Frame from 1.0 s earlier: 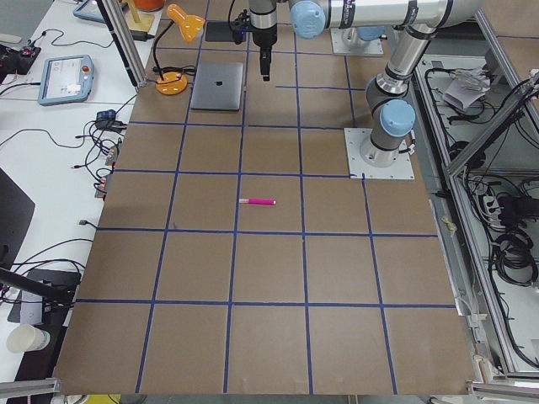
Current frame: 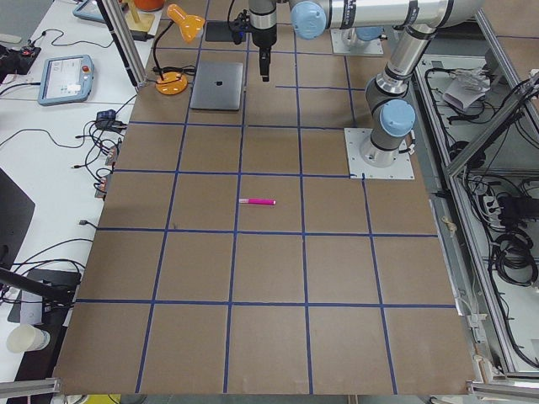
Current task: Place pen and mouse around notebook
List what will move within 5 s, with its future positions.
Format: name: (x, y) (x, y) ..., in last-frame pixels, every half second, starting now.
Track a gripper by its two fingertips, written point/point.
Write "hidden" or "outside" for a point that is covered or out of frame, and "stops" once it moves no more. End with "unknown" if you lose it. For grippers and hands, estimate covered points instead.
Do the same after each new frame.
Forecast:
pink pen: (257, 201) (257, 201) (257, 201) (257, 201) (257, 201) (257, 201) (257, 201) (258, 201) (259, 202) (248, 175) (238, 144)
white computer mouse: hidden hidden (264, 11) (264, 11) (264, 11) (264, 11) (264, 11) hidden hidden hidden (223, 25)
right gripper: (265, 82)/(265, 78) (261, 117)/(261, 113) (256, 151)/(256, 146) (252, 174)/(252, 169) (249, 194)/(249, 188) (250, 201)/(250, 193) (250, 207)/(251, 199) (251, 207)/(252, 200) (253, 205)/(253, 200) (245, 178)/(244, 173) (239, 147)/(237, 143)
left gripper: outside outside outside outside (256, 7)/(256, 2) (258, 11)/(258, 5) (260, 14)/(260, 8) outside outside outside (221, 27)/(221, 21)

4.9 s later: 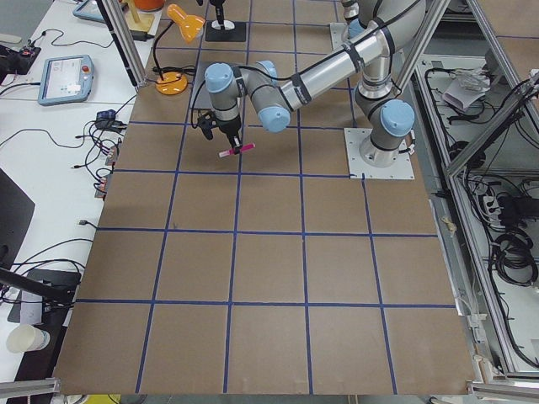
pink pen: (237, 150) (243, 123) (249, 97) (255, 84) (259, 83) stops
right gripper: (237, 153)/(236, 149) (244, 126)/(242, 123) (251, 99)/(248, 97) (257, 86)/(253, 84) (261, 84)/(257, 83) (263, 84)/(259, 83) (264, 84)/(259, 83) (266, 83)/(260, 81) (262, 83)/(257, 81) (246, 80)/(242, 79) (240, 80)/(237, 79)

